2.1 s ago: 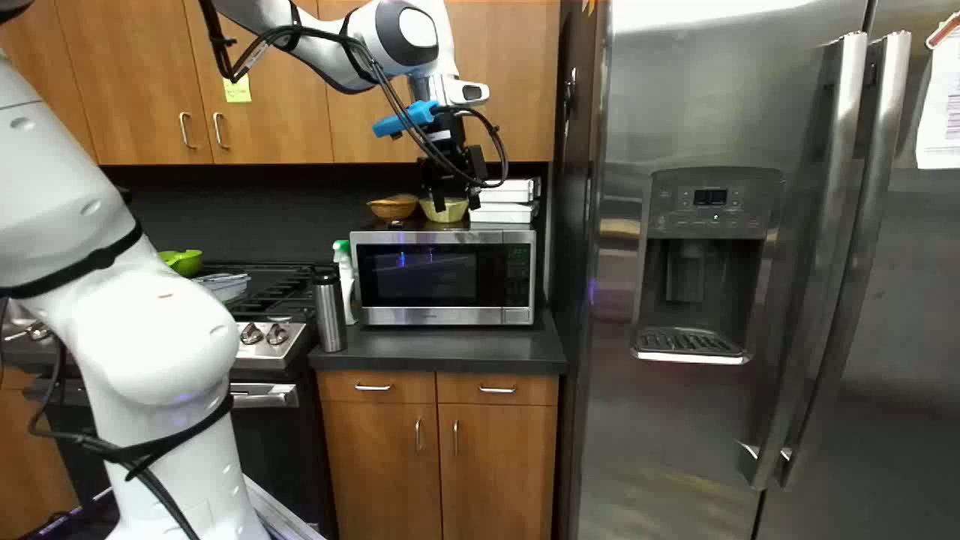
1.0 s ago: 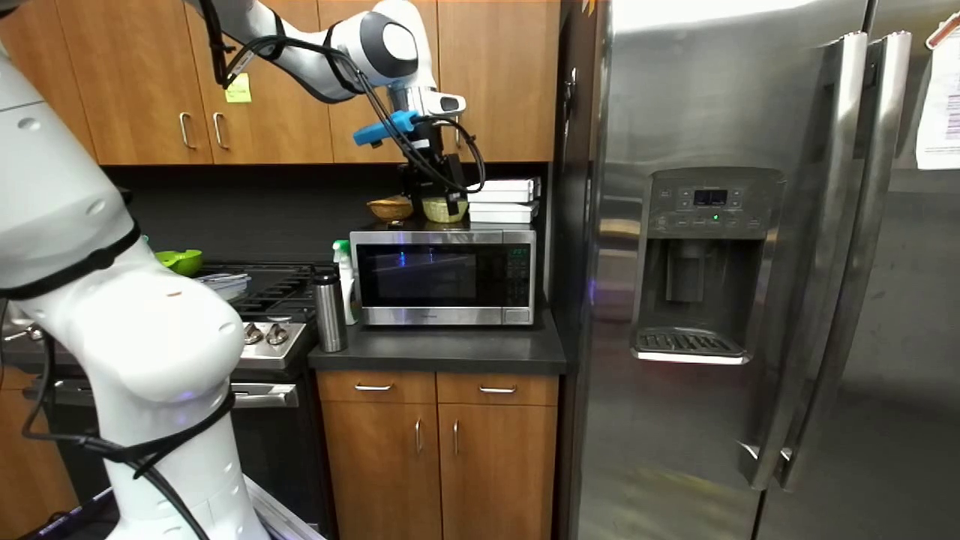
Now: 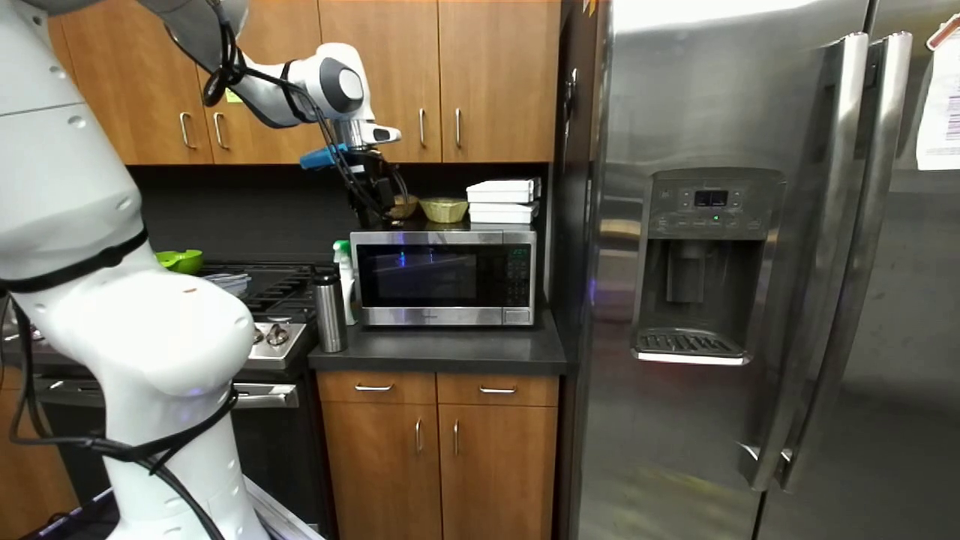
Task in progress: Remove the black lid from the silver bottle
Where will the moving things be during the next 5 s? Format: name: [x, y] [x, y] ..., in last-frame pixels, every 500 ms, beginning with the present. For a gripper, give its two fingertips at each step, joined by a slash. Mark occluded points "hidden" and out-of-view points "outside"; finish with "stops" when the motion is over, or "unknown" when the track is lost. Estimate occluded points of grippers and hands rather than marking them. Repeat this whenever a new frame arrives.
gripper: [388, 231]/[367, 229] [374, 233]/[358, 230] [352, 244]/[342, 238] [338, 249]/[329, 243] [335, 249]/[330, 242] [331, 255]/[330, 248] [325, 265]/[326, 257] [323, 272]/[325, 265] stops

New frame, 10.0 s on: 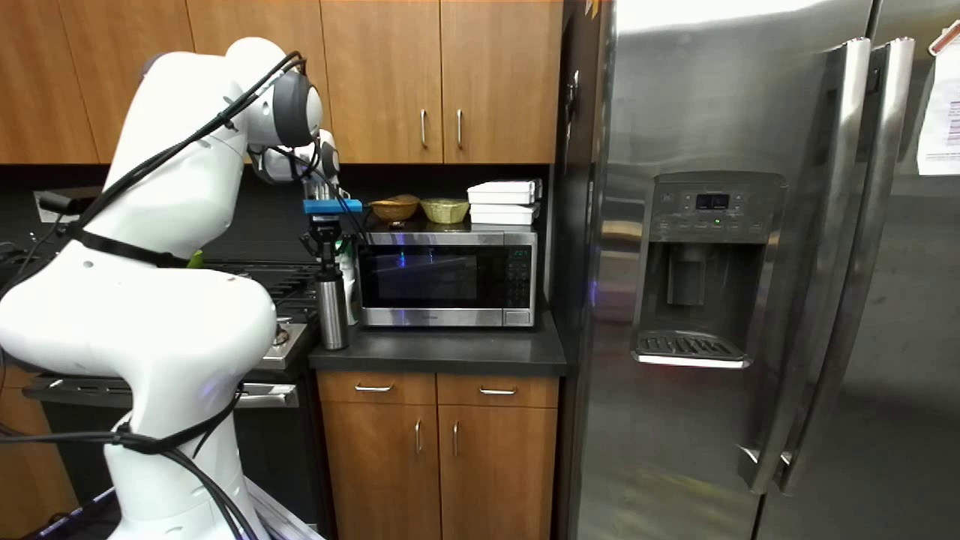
black lid: [329, 273] [330, 274] [330, 274] [330, 274] [330, 274] [330, 274] [329, 272] [323, 268] [314, 264] [305, 264] [293, 272]
gripper: [334, 268]/[326, 269] [335, 269]/[327, 269] [334, 269]/[326, 269] [334, 268]/[326, 269] [334, 267]/[327, 268] [334, 265]/[327, 266] [333, 263]/[326, 263] [331, 256]/[324, 256] [324, 250]/[316, 251] [310, 254]/[302, 254] [300, 261]/[292, 262]

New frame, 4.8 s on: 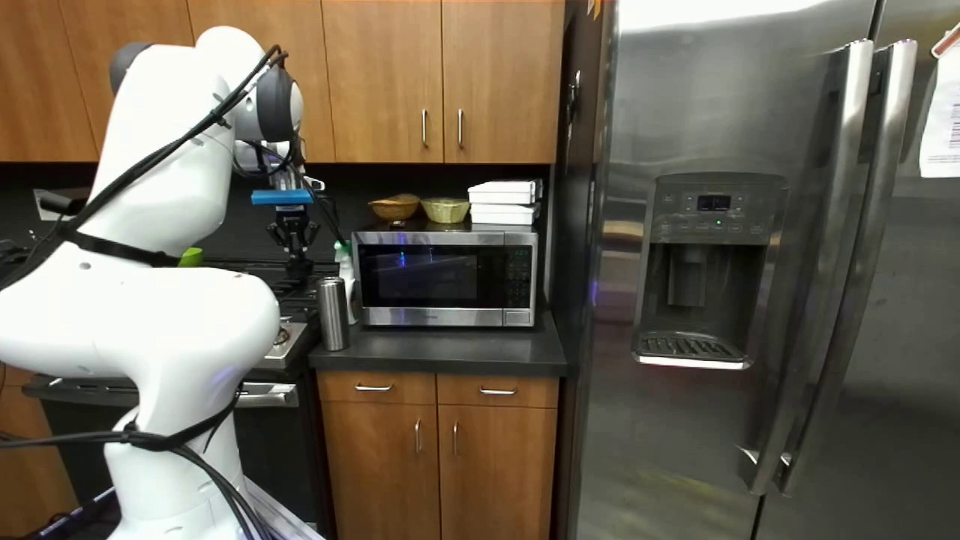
black lid: [298, 268] [286, 278] [276, 281] [273, 285] [276, 291] [278, 295] [281, 299] [285, 301] stops
gripper: [304, 258]/[296, 259] [291, 268]/[283, 268] [280, 273]/[271, 273] [279, 275]/[270, 275] [280, 281]/[271, 282] [280, 288]/[272, 288] [284, 288]/[276, 288] [289, 289]/[281, 290] [295, 289]/[285, 290] [304, 284]/[279, 286] [307, 273]/[276, 275]

